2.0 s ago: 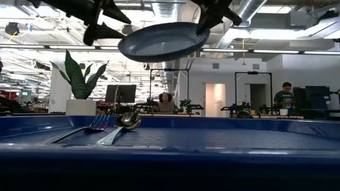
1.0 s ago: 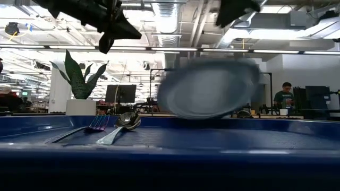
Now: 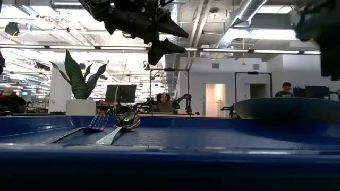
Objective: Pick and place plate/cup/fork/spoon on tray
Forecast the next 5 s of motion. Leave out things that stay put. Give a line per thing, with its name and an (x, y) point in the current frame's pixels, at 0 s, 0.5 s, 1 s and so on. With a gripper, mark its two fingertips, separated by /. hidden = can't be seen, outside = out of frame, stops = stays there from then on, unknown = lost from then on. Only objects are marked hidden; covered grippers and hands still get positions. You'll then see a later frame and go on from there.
blue-grey plate: (291, 110) (291, 110) (288, 111) (283, 90) (254, 56) (232, 54) (220, 53) (212, 49) (206, 57) (225, 66) (254, 98)
robot's left gripper: (186, 50)/(188, 37) (185, 51)/(188, 36) (185, 51)/(188, 37) (184, 53)/(187, 38) (184, 46)/(188, 29) (182, 50)/(187, 34) (179, 57)/(184, 42) (178, 60)/(178, 59) (173, 67)/(173, 67) (176, 68)/(176, 68) (197, 79)/(197, 79)
robot's right gripper: (326, 78)/(339, 81) outside (336, 117)/(328, 111) (299, 94)/(299, 94) (266, 52)/(266, 52) (260, 58)/(260, 58) (250, 58)/(249, 57) (238, 55)/(236, 53) outside/(306, 1) outside outside/(325, 2)

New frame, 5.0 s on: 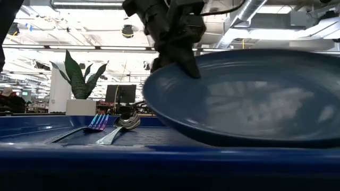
blue-grey plate: (254, 98) (261, 111) (267, 116) (267, 119) (268, 122) stops
robot's left gripper: (197, 79)/(197, 79) (206, 94)/(207, 92) (214, 94)/(222, 81) (221, 91)/(233, 70) (213, 82)/(223, 60) (118, 16)/outside outside outside outside outside outside
robot's right gripper: outside/(325, 2) outside/(331, 0) outside/(331, 0) outside/(331, 0) outside outside outside/(267, 4) (254, 6)/(258, 12) (251, 4)/(255, 11) stops

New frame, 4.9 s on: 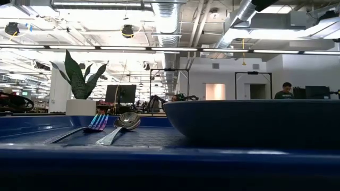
teal faceted cup: hidden hidden hidden hidden (158, 57) (182, 61) (199, 68) (194, 79) (200, 80) stops
robot's left gripper: outside outside outside (4, 3)/(4, 3) (120, 26)/(120, 26) (179, 37)/(179, 37) (187, 52)/(187, 52) (185, 59)/(185, 59) (188, 61)/(188, 61) stops
robot's right gripper: (252, 4)/(256, 11) (252, 5)/(256, 12) (251, 5)/(255, 12) (247, 10)/(250, 15) (251, 17)/(253, 22) (287, 18)/(289, 23) (309, 11)/(311, 17) (304, 11)/(306, 16) stops

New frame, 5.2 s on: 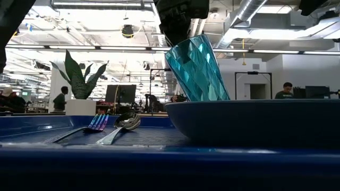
teal faceted cup: (200, 80) (205, 88) (233, 104) (232, 104) (231, 105) (231, 105) (233, 104) (239, 104) (244, 98) (225, 91) (205, 85)
robot's left gripper: (187, 62)/(187, 62) (189, 64)/(189, 63) (190, 54)/(189, 53) (166, 74)/(165, 72) (173, 79)/(170, 80) (188, 84)/(184, 85) (199, 88)/(197, 89) (208, 90)/(206, 91) (209, 88)/(209, 88) (206, 76)/(206, 76) (192, 56)/(192, 56)
robot's right gripper: (303, 11)/(305, 16) (303, 11)/(305, 16) (303, 10)/(305, 16) (302, 11)/(305, 17) (300, 31)/(304, 33) (299, 30)/(303, 34) (301, 30)/(305, 33) (301, 30)/(304, 33) (300, 29)/(304, 33) (299, 29)/(303, 33) (296, 28)/(300, 32)

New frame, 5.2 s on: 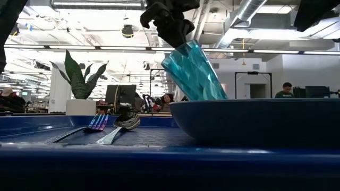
teal faceted cup: (197, 82) (185, 81) (176, 77) (169, 72) (159, 72) (150, 73) (157, 75) (182, 82) (187, 83) stops
robot's left gripper: (187, 55)/(187, 55) (180, 52)/(180, 52) (168, 53)/(168, 53) (169, 38)/(169, 38) (162, 42)/(162, 42) (157, 43)/(157, 43) (162, 41)/(161, 41) (176, 39)/(169, 38) (166, 31)/(160, 28) outside outside
robot's right gripper: (296, 28)/(300, 32) (296, 28)/(300, 32) (294, 27)/(298, 31) (293, 27)/(297, 31) (291, 26)/(295, 31) (287, 28)/(291, 31) (286, 28)/(291, 32) (286, 27)/(290, 31) (242, 21)/(248, 27) (198, 39)/(205, 46) (191, 50)/(199, 57)

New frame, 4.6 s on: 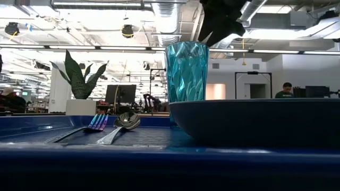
teal faceted cup: (187, 83) (187, 83) (187, 83) (191, 82) (213, 83) (240, 82) (249, 83) (256, 82) (262, 83) stops
robot's left gripper: outside outside (113, 0)/outside outside outside (116, 6)/(111, 0) (116, 7)/(111, 1) (116, 9)/(112, 4) (117, 11)/(113, 7) (120, 7)/(117, 2) outside
robot's right gripper: (198, 39)/(206, 46) (188, 48)/(195, 55) (192, 54)/(199, 59) (199, 59)/(202, 62) (212, 62)/(213, 62) (239, 61)/(239, 61) (248, 61)/(249, 61) (263, 65)/(265, 65) (268, 64)/(270, 64) (262, 58)/(264, 58) (249, 1)/(250, 3)

